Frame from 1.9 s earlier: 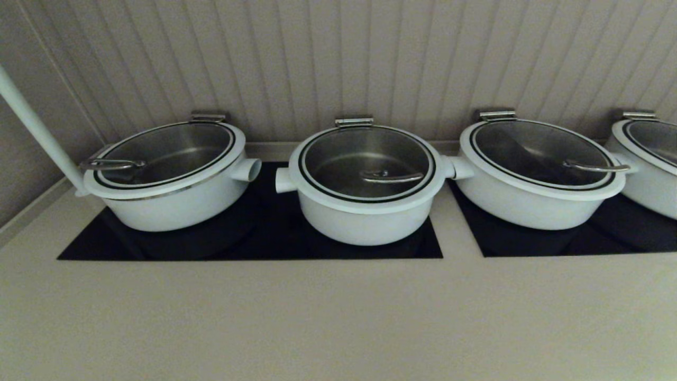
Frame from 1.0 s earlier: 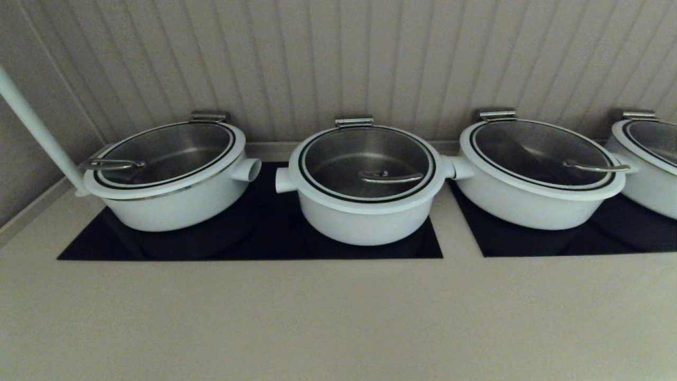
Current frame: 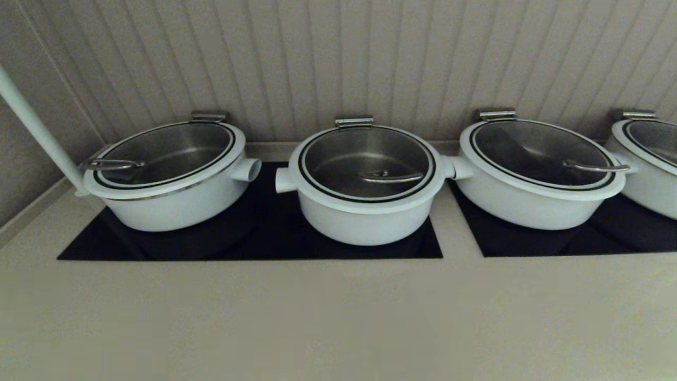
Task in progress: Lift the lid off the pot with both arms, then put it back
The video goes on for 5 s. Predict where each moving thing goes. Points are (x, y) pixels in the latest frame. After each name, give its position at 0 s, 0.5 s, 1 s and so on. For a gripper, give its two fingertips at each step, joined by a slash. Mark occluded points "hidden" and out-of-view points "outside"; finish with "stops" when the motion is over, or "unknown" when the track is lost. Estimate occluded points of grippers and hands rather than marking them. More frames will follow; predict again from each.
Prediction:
robot's left gripper: outside outside outside outside outside outside outside outside outside (1, 339)/(4, 340) (57, 303)/(59, 304)
robot's right gripper: outside (593, 277)/(594, 275) (477, 242)/(477, 240) (426, 219)/(427, 217) (409, 191)/(410, 190) (399, 191)/(400, 190) (394, 170)/(395, 169) (394, 166)/(395, 165) (395, 155)/(396, 154) (395, 147)/(396, 146) (395, 147)/(396, 146)

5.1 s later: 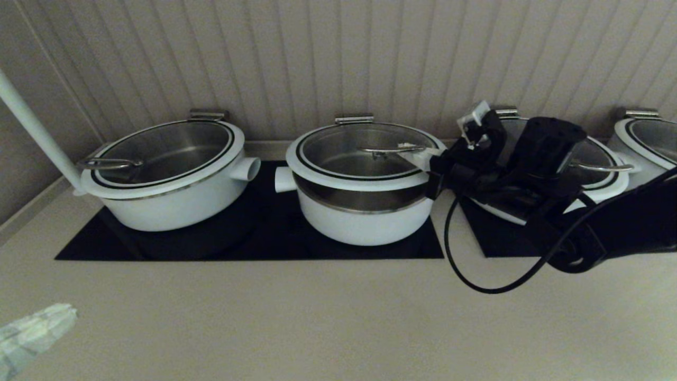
robot's left gripper: (78, 301)/(80, 303) (179, 271)/(180, 273) (276, 222)/(278, 224) (308, 233)/(309, 234) (324, 214)/(326, 215) (337, 202)/(338, 203) (339, 182)/(340, 183) stops
robot's right gripper: (395, 147)/(396, 146) (393, 146)/(394, 145) (389, 144)/(390, 143) (387, 142)/(388, 141) (386, 140)/(388, 139) (387, 139)/(388, 138) (388, 135)/(390, 134) (396, 149)/(397, 148) (423, 148)/(424, 147) (486, 202)/(487, 200) (480, 226)/(482, 225)

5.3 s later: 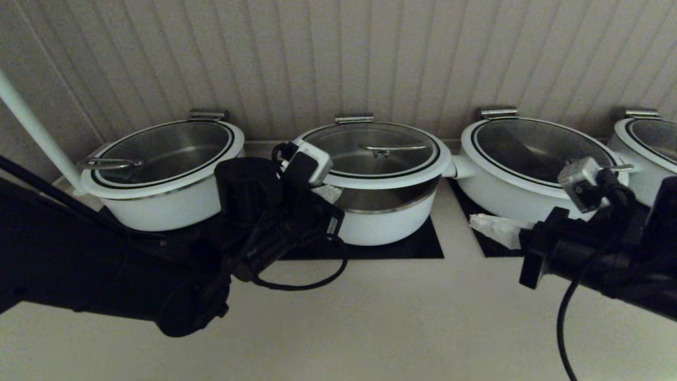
robot's left gripper: (340, 185)/(342, 185) (340, 184)/(342, 185) (340, 184)/(342, 185) (340, 184)/(341, 184) (339, 186)/(341, 187) (328, 207)/(329, 208) (318, 216)/(320, 217) (317, 218)/(319, 219) (317, 218)/(319, 219) (317, 220)/(319, 221) (305, 229)/(307, 230)
robot's right gripper: (467, 220)/(468, 219) (447, 203)/(448, 202) (432, 194)/(434, 193) (422, 176)/(424, 175) (419, 171)/(420, 171) (418, 167)/(419, 166) (418, 165)/(419, 164) (418, 164)/(419, 163) (417, 160)/(419, 159) (417, 158)/(419, 157) (416, 151)/(417, 151)

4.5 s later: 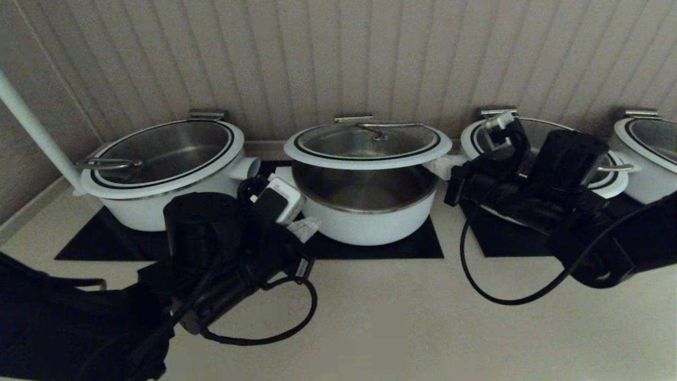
glass pot lid with white rim and metal handle: (368, 143) (368, 139) (368, 135) (368, 132) (369, 129) (369, 126) stops
robot's left gripper: (317, 220)/(318, 221) (304, 229)/(306, 230) (270, 228)/(272, 229) (200, 241)/(202, 242) (132, 285)/(134, 285) (54, 351)/(57, 351) outside outside outside outside outside
robot's right gripper: (417, 157)/(419, 157) (416, 151)/(417, 150) (415, 143)/(417, 143) (416, 141)/(417, 141) (417, 137)/(418, 136) (417, 134)/(419, 134) (418, 133)/(419, 132) stops

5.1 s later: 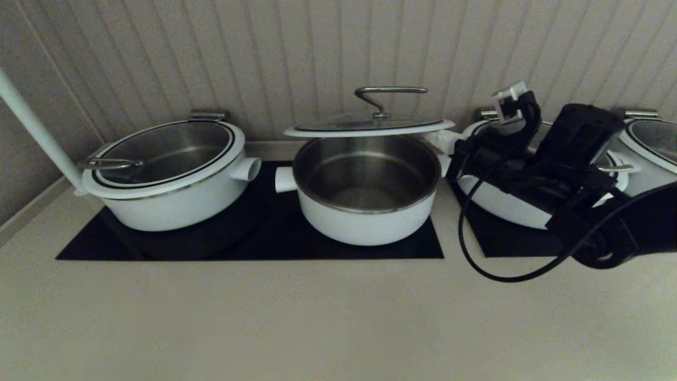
glass pot lid with white rim and metal handle: (369, 123) (369, 122) (369, 121) (369, 121) (369, 121) (370, 119) (370, 111) (370, 130) (369, 147) stops
robot's right gripper: (420, 129)/(422, 128) (421, 128)/(422, 128) (421, 127)/(423, 126) (422, 126)/(423, 126) (422, 126)/(423, 125) (424, 122)/(425, 122) (425, 117)/(427, 117) (431, 101)/(433, 100) (432, 101)/(433, 101) (455, 124)/(456, 123) (500, 149)/(501, 148)

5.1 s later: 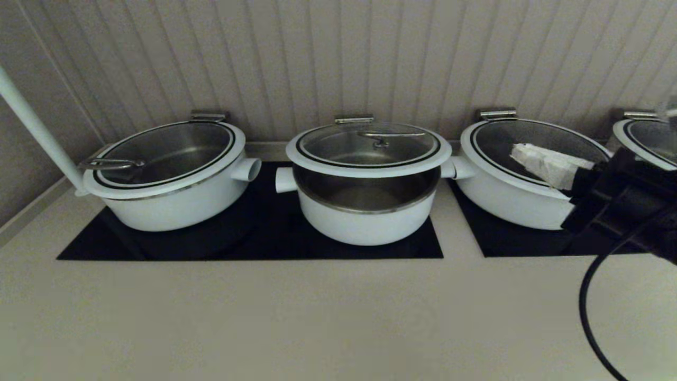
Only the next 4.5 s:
robot's right gripper: (506, 150)/(507, 149) (551, 211)/(552, 209) (558, 306)/(558, 303) (506, 262)/(507, 260) (459, 211)/(460, 209) (436, 188)/(437, 187) (426, 165)/(427, 164) (424, 178)/(426, 177) (422, 185)/(423, 184) (410, 162)/(411, 161)

